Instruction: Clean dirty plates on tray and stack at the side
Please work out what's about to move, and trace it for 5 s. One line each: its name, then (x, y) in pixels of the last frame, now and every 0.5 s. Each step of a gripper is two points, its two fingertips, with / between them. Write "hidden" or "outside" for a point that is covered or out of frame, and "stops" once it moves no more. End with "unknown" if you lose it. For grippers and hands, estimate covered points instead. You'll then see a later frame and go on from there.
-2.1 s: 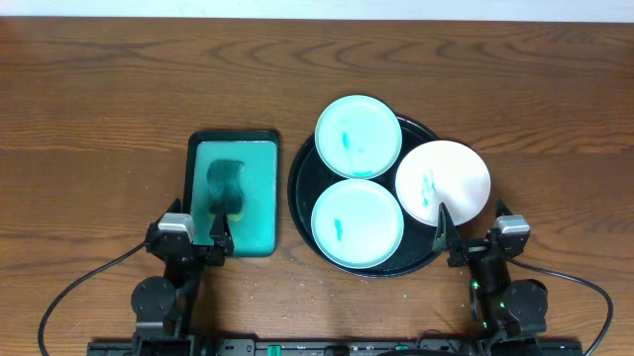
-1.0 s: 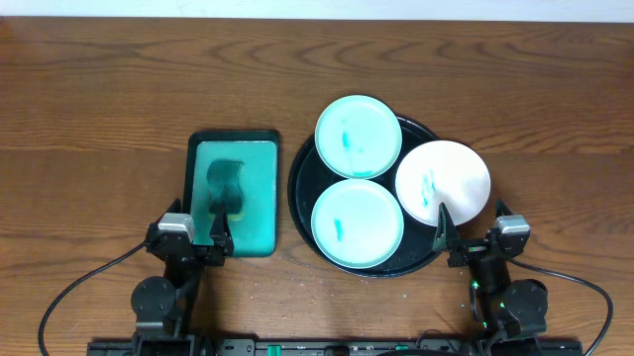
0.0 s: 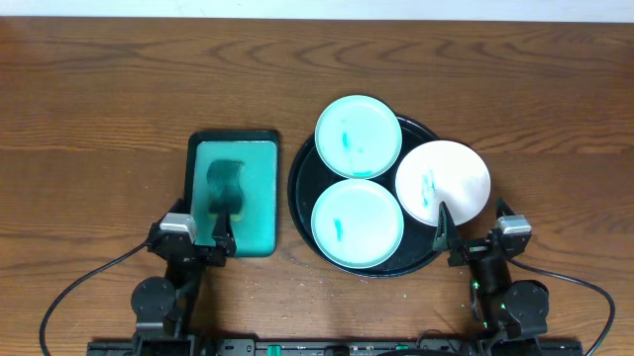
green and yellow sponge: (226, 188) (226, 188) (226, 188) (226, 188) (226, 190) (226, 191) (225, 191) (223, 198) (224, 202) (217, 188) (271, 197)
robot's left gripper: (182, 201)/(224, 205) (192, 200)/(232, 202) (194, 201)/(234, 193) (192, 210)/(232, 203) (183, 212)/(225, 204) (187, 210)/(225, 198) (217, 206)/(230, 202) (207, 211)/(230, 205) (222, 202)/(225, 202) (212, 184)/(214, 183) (223, 187)/(226, 186)
robot's right gripper: (445, 203)/(495, 199) (451, 196)/(507, 187) (411, 170)/(450, 165) (391, 225)/(411, 225) (399, 225)/(399, 225) (397, 218)/(397, 218) stops

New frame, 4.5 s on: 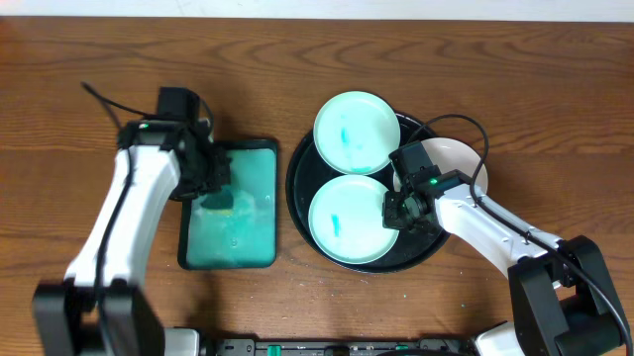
mint green plate: (357, 133) (357, 133) (357, 133) (360, 133) (364, 131) stops
green and yellow sponge: (217, 188) (271, 197) (325, 207) (337, 216) (336, 210) (361, 210) (359, 220) (323, 201) (345, 200) (348, 207) (330, 211)
robot's left gripper: (212, 184)/(214, 183) (223, 187)/(226, 186) (321, 198)/(323, 197) (331, 222)/(333, 222) (328, 201)/(330, 201) (371, 212)/(373, 212) (366, 226)/(368, 226) (308, 199)/(311, 199) (351, 200)/(353, 200) (379, 223)/(380, 223) (329, 222)/(331, 221)

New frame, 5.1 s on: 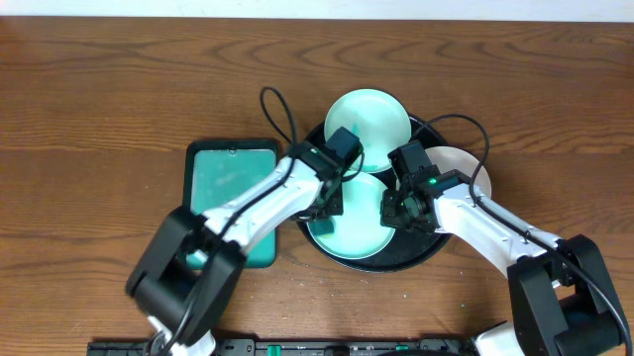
mint green plate: (351, 215) (351, 215) (347, 195) (271, 159) (231, 143) (227, 139) (224, 136) (225, 136) (230, 143) (242, 158) (407, 154)
green and yellow sponge: (324, 211) (253, 197) (226, 207) (225, 214) stops
robot's left gripper: (314, 212)/(316, 212) (231, 174)/(234, 174) (208, 205)/(230, 198) (172, 197)/(210, 185) (155, 230)/(197, 219) stops
robot's right gripper: (395, 217)/(395, 217) (395, 215)/(395, 215) (394, 208)/(394, 208) (314, 119)/(314, 119) (257, 127)/(257, 127) (251, 126)/(251, 126) (252, 123)/(252, 123) (252, 123)/(252, 123) (252, 123)/(252, 123) (283, 133)/(283, 133) (466, 107)/(466, 107)

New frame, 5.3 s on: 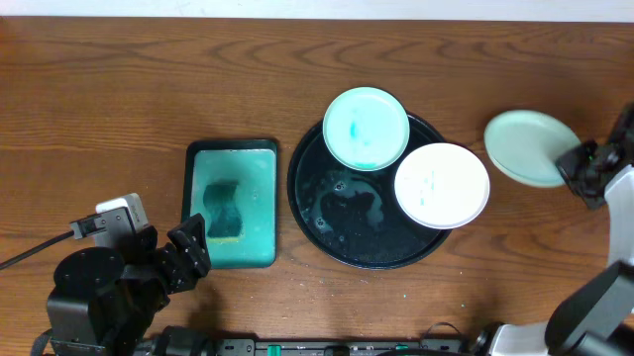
mint green plate: (533, 148) (525, 178) stops
white plate: (442, 186) (442, 186) (435, 187) (408, 196) (384, 208) (380, 212) stops
green and yellow sponge: (223, 211) (223, 211) (223, 211) (223, 211) (223, 211) (224, 212) (223, 213) (221, 215) (224, 214) (223, 219) (260, 196)
robot's left gripper: (154, 229)/(197, 218) (154, 229)/(197, 218) (154, 229)/(197, 218) (154, 229)/(197, 218) (171, 216)/(213, 203) (184, 206)/(224, 195) (201, 204)/(224, 198) (219, 209)/(220, 209) (204, 208)/(229, 201) (219, 223)/(222, 223) (223, 192)/(226, 191)
robot's right gripper: (574, 178)/(574, 178) (533, 186)/(543, 198) (476, 183)/(494, 192) (452, 203)/(452, 203) (415, 218)/(415, 218) (417, 205)/(430, 206) (425, 193)/(435, 193) (419, 207)/(428, 209) (412, 207)/(422, 209) (412, 207)/(426, 210) (416, 198)/(432, 201)

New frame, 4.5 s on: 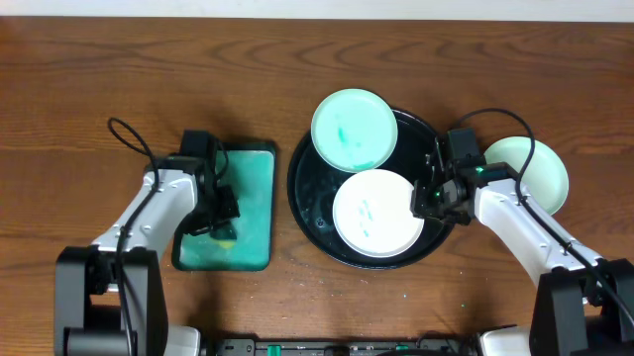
mint green plate: (354, 131) (356, 129) (358, 127) (360, 126) (362, 125) (364, 124) (367, 123) stops
green and yellow sponge: (223, 220) (263, 194) (311, 182) (368, 211) (352, 206) (379, 197) (375, 192) (370, 187) (367, 188) (368, 213) (311, 206)
robot's left gripper: (219, 224)/(221, 223) (227, 192)/(229, 191) (315, 175)/(318, 175) (371, 216)/(373, 216) (334, 210)/(337, 209) (393, 216)/(395, 216) (382, 230)/(384, 230) (337, 204)/(339, 204) (376, 190)/(379, 190) (381, 223)/(384, 223) (310, 185)/(313, 185)
robot's right gripper: (413, 206)/(427, 210) (416, 199)/(432, 202) (416, 213)/(416, 213) (416, 213)/(416, 213) (412, 216)/(412, 216) stops

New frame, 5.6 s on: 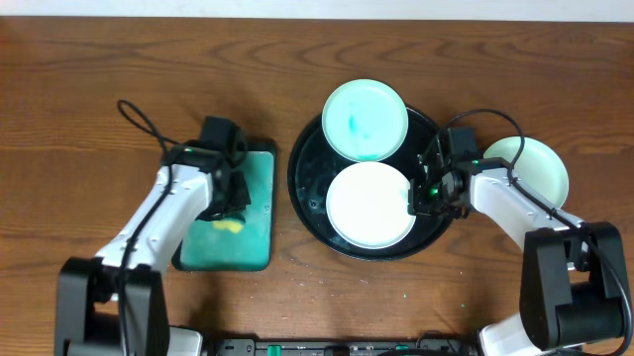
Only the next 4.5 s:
white plate: (371, 205) (319, 157) (256, 154) (220, 152) (222, 149) (224, 151) (230, 151) (238, 154) (293, 142) (442, 145)
robot's left gripper: (219, 207)/(231, 204) (200, 189)/(231, 179) (176, 221)/(215, 215) stops
robot's right gripper: (412, 208)/(412, 208) (369, 145)/(369, 145) (274, 124)/(274, 124) (250, 133)/(250, 133) (254, 130)/(254, 130) (254, 130)/(254, 130) (276, 123)/(276, 123) (257, 134)/(257, 134) (305, 126)/(305, 126) (517, 157)/(517, 157)

